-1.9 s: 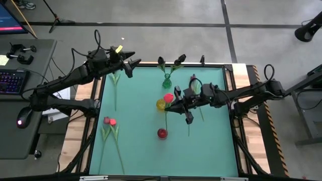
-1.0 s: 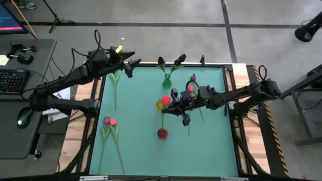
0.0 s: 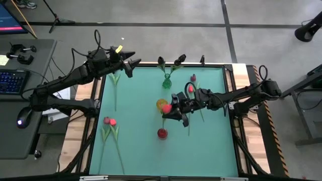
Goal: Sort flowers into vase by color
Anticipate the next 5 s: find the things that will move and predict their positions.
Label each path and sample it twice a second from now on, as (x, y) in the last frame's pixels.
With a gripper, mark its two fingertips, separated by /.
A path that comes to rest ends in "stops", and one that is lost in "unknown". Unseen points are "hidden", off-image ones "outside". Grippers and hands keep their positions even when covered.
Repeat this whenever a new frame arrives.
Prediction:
red tulip: (190, 105) (190, 105) (190, 105) (190, 105) (190, 104) (190, 104) (184, 107) (177, 112) (168, 114) (163, 116) (163, 118)
robot's right gripper: (163, 116)/(161, 113) (168, 119)/(166, 112) (187, 118)/(189, 111) (188, 105)/(196, 105) (188, 104)/(195, 103) (192, 103)/(193, 103) (180, 107)/(180, 107) (181, 114)/(181, 114) (164, 116)/(164, 116) (161, 116)/(161, 116) (162, 120)/(162, 120)

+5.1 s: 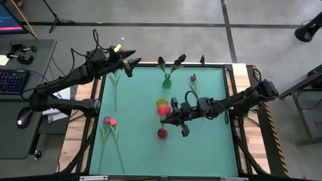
red tulip: (163, 119) (165, 121) (169, 123) stops
red tulip: (116, 139) (116, 139) (116, 139) (116, 139) (116, 139) (116, 139) (116, 139) (116, 139) (122, 133) (131, 125) (155, 107)
robot's left gripper: (136, 52)/(141, 58) (136, 52)/(141, 58) (135, 51)/(141, 58) (137, 54)/(142, 60) (119, 105)/(127, 108) (108, 132)/(118, 133) (113, 135)/(122, 136) (111, 136)/(121, 136) (119, 136)/(121, 136) (130, 120)/(130, 120) (155, 108)/(155, 108)
robot's right gripper: (162, 121)/(162, 121) (165, 124)/(164, 121) (178, 127)/(175, 119) (195, 126)/(195, 118) (205, 118)/(211, 112) (204, 115)/(211, 111) (203, 115)/(211, 112) (204, 115)/(210, 110) (206, 116)/(212, 110) (203, 118)/(209, 112) (199, 116)/(205, 111)

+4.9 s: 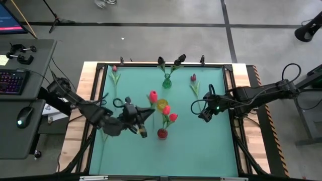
red tulip: (153, 106) (165, 117) (165, 118) (164, 119) (166, 119) (167, 121) (169, 126) (170, 130) stops
robot's left gripper: (154, 109)/(154, 109) (167, 118)/(167, 118) (165, 117)/(165, 117) (163, 117)/(163, 117) (166, 118)/(166, 118) (166, 121)/(167, 122) (163, 122)/(166, 129) (147, 114)/(150, 124) (141, 104)/(146, 112) (140, 99)/(146, 106) (139, 97)/(145, 104)
robot's right gripper: (199, 116)/(205, 111) (199, 116)/(205, 111) (199, 116)/(205, 111) (199, 116)/(205, 111) (199, 116)/(205, 111) (199, 116)/(205, 111) (199, 116)/(205, 111) (201, 115)/(207, 110) (193, 95)/(201, 91) (193, 93)/(200, 90) (201, 94)/(201, 94)

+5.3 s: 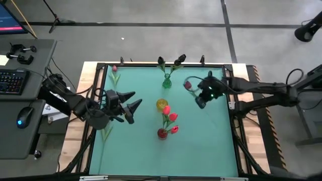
maroon tulip: (194, 94) (174, 81) (165, 79) (164, 81) (167, 80) (184, 73) (193, 73) stops
yellow glass vase: (162, 105) (162, 105) (162, 105) (162, 112) (162, 119) stops
robot's left gripper: (135, 92)/(142, 99) (134, 88)/(141, 94) (135, 89)/(141, 96) (134, 88)/(141, 96) (135, 90)/(141, 98) (144, 108)/(146, 117) (152, 108)/(148, 116) (155, 92)/(153, 99) (154, 97)/(149, 107) (153, 88)/(151, 101) (153, 101)/(149, 113)
robot's right gripper: (196, 99)/(196, 99) (170, 88)/(170, 88) (161, 83)/(161, 83) (161, 87)/(161, 87) (163, 84)/(163, 84) (183, 77)/(183, 77) (190, 78)/(190, 78) stops

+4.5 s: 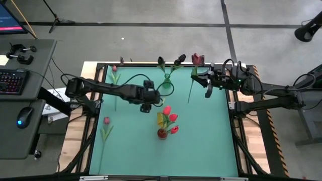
maroon tulip: (194, 72) (194, 72) (194, 72) (194, 72) (194, 72) (194, 72) (193, 71) (187, 67) (184, 68) (187, 69) (189, 68)
yellow glass vase: (162, 119) (162, 119) (162, 119) (161, 119) (163, 114) (161, 104) (160, 97) (169, 100) (173, 101) (172, 99) (172, 97)
robot's left gripper: (153, 88)/(151, 101) (153, 101)/(149, 113) (164, 111)/(155, 120) (167, 114)/(157, 122) (166, 113)/(161, 119) (156, 100)/(156, 108) (156, 97)/(159, 103) (170, 101)/(174, 108) (171, 101)/(175, 108) (171, 99)/(175, 107) (172, 97)/(176, 104)
robot's right gripper: (191, 76)/(191, 76) (191, 76)/(191, 76) (191, 76)/(191, 76) (191, 76)/(191, 76) (191, 77)/(191, 77) (191, 77)/(191, 77) (191, 75)/(191, 75) (182, 71)/(182, 71) (181, 70)/(181, 70) (182, 74)/(182, 74) (186, 71)/(186, 71)

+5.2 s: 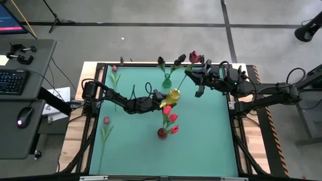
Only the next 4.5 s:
maroon tulip: (190, 68) (181, 74) (177, 86) (177, 86) (177, 85) (173, 87) stops
yellow glass vase: (173, 97) (173, 96) (173, 99) (173, 100) (173, 102) (171, 104) (168, 104) (167, 104) stops
robot's left gripper: (172, 96)/(176, 104) (172, 95)/(176, 102) (172, 95)/(176, 103) (172, 97)/(175, 104) (170, 99)/(173, 107) (168, 102)/(171, 110) (166, 104)/(169, 112) (165, 105)/(168, 113) (164, 101)/(166, 112) (162, 100)/(164, 111)
robot's right gripper: (186, 71)/(186, 71) (179, 79)/(179, 79) (178, 91)/(178, 91) (177, 90)/(177, 90) (176, 90)/(176, 90) (170, 95)/(170, 95) stops

